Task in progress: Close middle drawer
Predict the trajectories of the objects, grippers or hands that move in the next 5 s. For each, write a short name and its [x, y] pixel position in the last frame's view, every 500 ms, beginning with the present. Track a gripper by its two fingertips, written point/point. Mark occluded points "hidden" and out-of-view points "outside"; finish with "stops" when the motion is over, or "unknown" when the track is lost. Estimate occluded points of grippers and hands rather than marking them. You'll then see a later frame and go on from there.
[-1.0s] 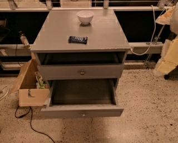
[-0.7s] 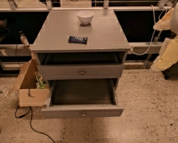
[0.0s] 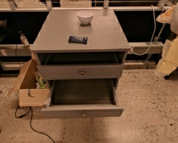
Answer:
robot gripper: [157, 20]/[157, 75] [152, 30]/[152, 81] [139, 60]/[135, 101] [136, 64]/[132, 104] [129, 75]/[125, 111] [121, 85]/[115, 116] [114, 94]/[109, 115] [110, 102]/[107, 112] [110, 106]/[107, 112] [108, 113]/[107, 119] [106, 114]/[105, 119]

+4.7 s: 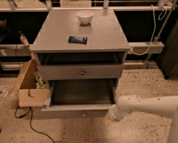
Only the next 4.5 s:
grey drawer with round knob: [83, 99] [83, 98] [83, 97] [83, 96] [83, 95] [83, 93] [83, 91] [83, 88] [83, 86] [83, 84]
robot gripper: [107, 116]/[106, 121] [105, 113]/[104, 118] [103, 111]/[102, 115] [102, 109]/[101, 113] [102, 108]/[101, 111] [103, 105]/[103, 108] [105, 100]/[105, 103] [106, 96]/[106, 99] [106, 93]/[106, 96] [106, 90]/[106, 93]

